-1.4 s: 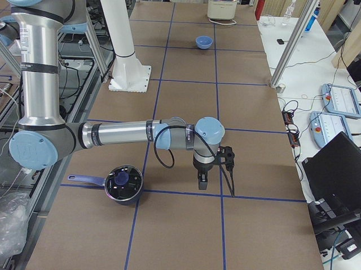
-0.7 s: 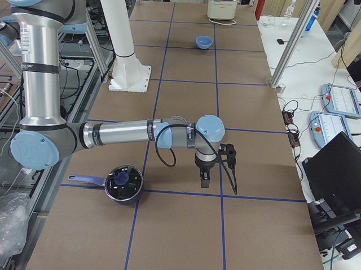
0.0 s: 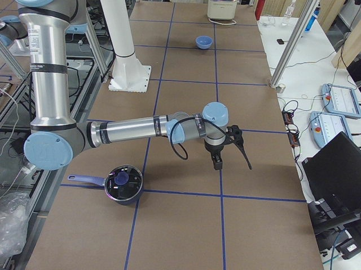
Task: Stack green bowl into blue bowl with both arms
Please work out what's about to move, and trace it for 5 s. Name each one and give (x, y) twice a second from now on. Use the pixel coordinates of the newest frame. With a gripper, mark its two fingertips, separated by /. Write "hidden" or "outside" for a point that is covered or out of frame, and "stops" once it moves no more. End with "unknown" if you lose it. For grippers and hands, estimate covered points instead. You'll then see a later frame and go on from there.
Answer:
blue bowl: (204, 42) (204, 42) (204, 42) (204, 42) (204, 42) (207, 45) (208, 49) (203, 62) (198, 74) (197, 76) (196, 77)
robot's left gripper: outside (210, 3)/(207, 6) (208, 20)/(207, 25) (208, 32)/(206, 37) (207, 38)/(207, 39) (207, 38)/(207, 38) (208, 44)/(208, 44) (201, 59)/(201, 59) (198, 68)/(198, 68) (197, 70)/(197, 70) (196, 69)/(196, 71)
robot's right gripper: (211, 150)/(216, 168) (213, 144)/(220, 161) stops

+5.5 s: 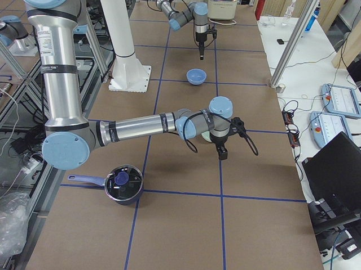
robot's left gripper: (202, 53)/(202, 59) (215, 23)/(213, 29) outside outside outside stops
robot's right gripper: (214, 142)/(221, 158) (215, 138)/(221, 153) (216, 128)/(221, 142) (215, 123)/(220, 137) (214, 125)/(218, 140) (212, 129)/(217, 142) (212, 132)/(216, 142) (212, 139)/(213, 140) stops

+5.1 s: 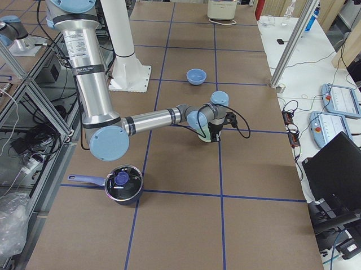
green bowl: (209, 132) (211, 112) (214, 93) (209, 82) (201, 75) (194, 70) (195, 72) stops
robot's right gripper: (212, 140)/(213, 142) (213, 131)/(214, 132) (215, 104)/(215, 105) (201, 80)/(201, 81) (192, 75)/(192, 75) (193, 76)/(193, 77) (195, 79)/(195, 80) stops

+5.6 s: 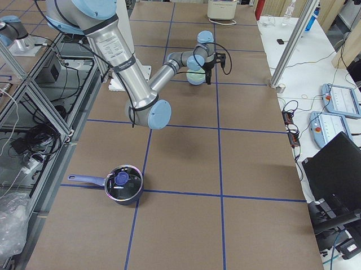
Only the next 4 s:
robot's right gripper: (210, 74)/(210, 84) (233, 96)/(236, 109) (237, 131)/(242, 147) (218, 168)/(221, 188) (211, 174)/(212, 195) stops

